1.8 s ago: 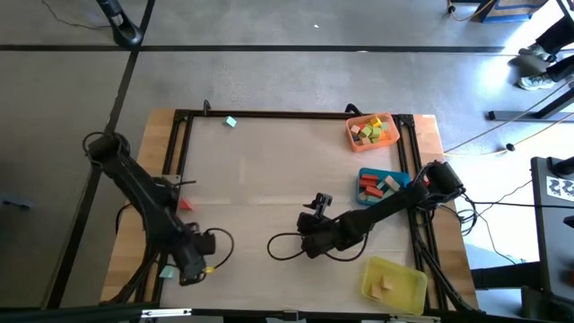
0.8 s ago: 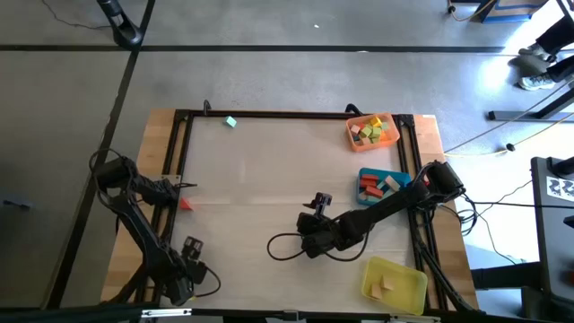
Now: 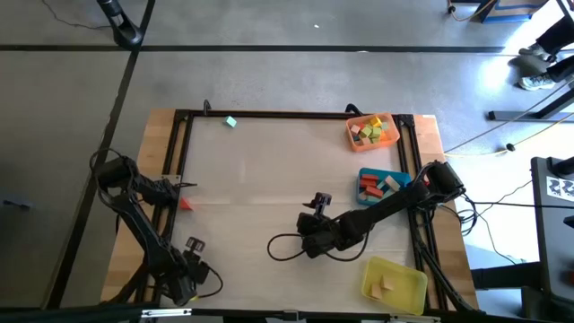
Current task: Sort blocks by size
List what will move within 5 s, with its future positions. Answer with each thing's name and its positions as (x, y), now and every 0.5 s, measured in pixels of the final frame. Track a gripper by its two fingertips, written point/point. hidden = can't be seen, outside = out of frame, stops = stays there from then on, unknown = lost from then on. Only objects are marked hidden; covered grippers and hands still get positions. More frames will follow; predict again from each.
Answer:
orange block: hidden hidden (256, 247) (257, 245) (260, 242) (262, 239) hidden hidden (289, 243) (314, 247) hidden
robot's left gripper: (196, 265)/(193, 272) (212, 266)/(211, 273) (248, 252)/(247, 261) (272, 237)/(270, 246) (279, 233)/(278, 242) (282, 234)/(280, 243) (285, 229)/(283, 238) (285, 229)/(283, 239) (264, 219)/(262, 236) (243, 221)/(243, 238) (242, 221)/(243, 237)
robot's right gripper: (299, 220)/(304, 204) (303, 223)/(307, 206) (310, 238)/(312, 219) (295, 240)/(293, 223) (282, 245)/(277, 234) (274, 244)/(267, 232) (270, 239)/(265, 229) (268, 233)/(266, 229) (276, 242)/(275, 237) (324, 254)/(323, 245) (377, 267)/(379, 259)

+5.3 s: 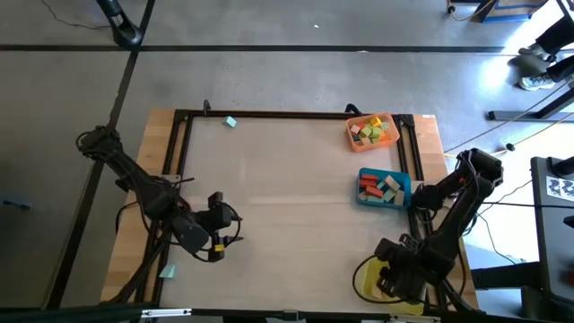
mint green triangular block: (168, 272) (168, 272) hidden hidden hidden hidden hidden hidden (266, 236) (281, 236) (291, 233)
robot's left gripper: (242, 220)/(243, 237) (229, 241)/(228, 257) (192, 264)/(197, 278) (170, 271)/(174, 287) (163, 268)/(164, 282) (167, 270)/(166, 277) (193, 263)/(193, 268) (220, 247)/(220, 251) (249, 236)/(249, 240) (280, 234)/(279, 239) (289, 232)/(288, 236)
robot's right gripper: (381, 271)/(387, 260) (354, 260)/(359, 242) (327, 240)/(331, 221) (322, 232)/(326, 213) (321, 233)/(325, 214) (321, 233)/(325, 214) (323, 239)/(326, 220) (320, 238)/(323, 219) (306, 235)/(308, 215) (297, 242)/(295, 221) (292, 248)/(289, 227)

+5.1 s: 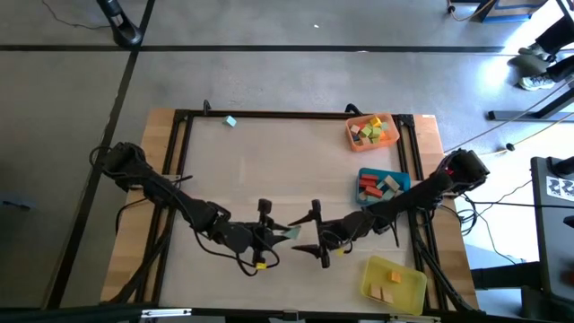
mint green triangular block: (292, 232) (294, 231) (298, 233) (319, 241) hidden hidden (379, 276) stops
robot's left gripper: (290, 230)/(289, 235) (292, 228)/(292, 234) (291, 227)/(290, 237) (255, 228)/(254, 240) (247, 225)/(247, 237) (248, 224)/(248, 235) (225, 215)/(226, 226) (196, 212)/(199, 222) (187, 202)/(190, 215) (188, 199)/(188, 212) (179, 199)/(177, 209)
robot's right gripper: (291, 247)/(288, 225) (289, 240)/(287, 225) (289, 236)/(288, 226) (322, 254)/(320, 244) (374, 278)/(376, 270) (383, 272)/(389, 265) (368, 271)/(376, 259) (339, 253)/(342, 234) (331, 246)/(335, 227) stops

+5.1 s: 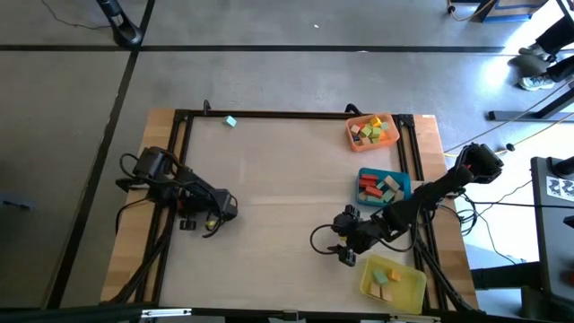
red triangular block: hidden hidden hidden (262, 222) (270, 223) (273, 222) (273, 221) (272, 220) (292, 229) (324, 244) (351, 256)
robot's left gripper: (179, 200)/(178, 208) (187, 203)/(187, 209) (219, 207)/(220, 213) (262, 218)/(261, 225) (279, 221)/(278, 228) (281, 220)/(280, 228) (281, 220)/(281, 228) (281, 219)/(280, 231) (266, 214)/(266, 226) (260, 216)/(260, 227) (262, 215)/(261, 226)
robot's right gripper: (328, 248)/(332, 229) (328, 248)/(332, 229) (325, 242)/(329, 222) (304, 238)/(305, 215) (282, 234)/(282, 211) (272, 235)/(272, 211) (271, 227)/(271, 214) (271, 225)/(272, 216) (276, 225)/(276, 215) (330, 254)/(329, 245) (379, 272)/(381, 265)

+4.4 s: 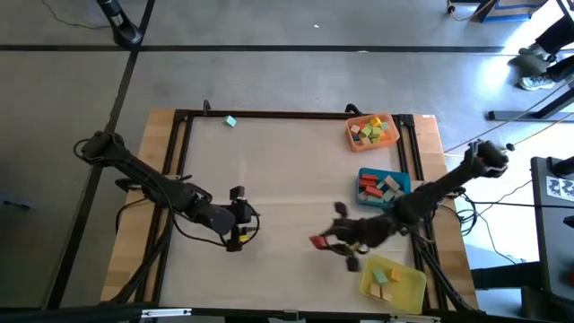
red triangular block: (318, 241) (345, 253) (372, 265) (375, 268) (372, 269) stops
robot's left gripper: (260, 216)/(259, 227) (262, 215)/(261, 226) (262, 215)/(261, 226) (256, 187)/(259, 197) (240, 143)/(248, 151) (226, 115)/(239, 120) (225, 119)/(237, 124) (235, 132)/(240, 135) (249, 153)/(252, 157) (252, 149)/(253, 161) (252, 153)/(247, 163)
robot's right gripper: (316, 247)/(315, 238) (374, 271)/(376, 264) (385, 274)/(391, 266) (365, 273)/(372, 258) (337, 228)/(345, 211) (330, 194)/(341, 178) (328, 192)/(339, 176) (328, 194)/(338, 178) (328, 196)/(338, 180) stops

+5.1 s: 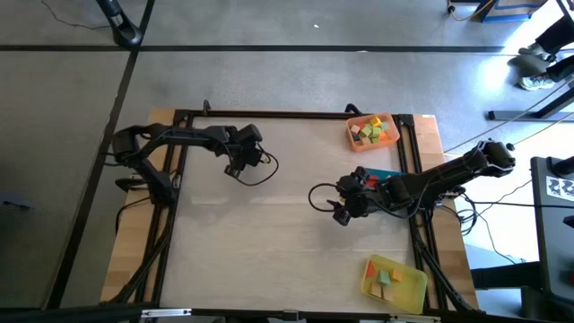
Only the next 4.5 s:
robot's left gripper: (253, 152)/(247, 162) (251, 157)/(247, 164) (265, 165)/(263, 171) (285, 183)/(285, 190) (291, 193)/(290, 200) (291, 201)/(289, 208) (290, 200)/(289, 208) (278, 201)/(277, 216) (256, 199)/(256, 215) (256, 199)/(257, 215)
robot's right gripper: (328, 200)/(337, 184) (328, 202)/(337, 185) (328, 209)/(336, 192) (307, 206)/(313, 192) (293, 209)/(297, 193) (278, 203)/(284, 188) (277, 200)/(280, 191) (283, 201)/(287, 192) (341, 240)/(343, 230) (379, 277)/(384, 268)

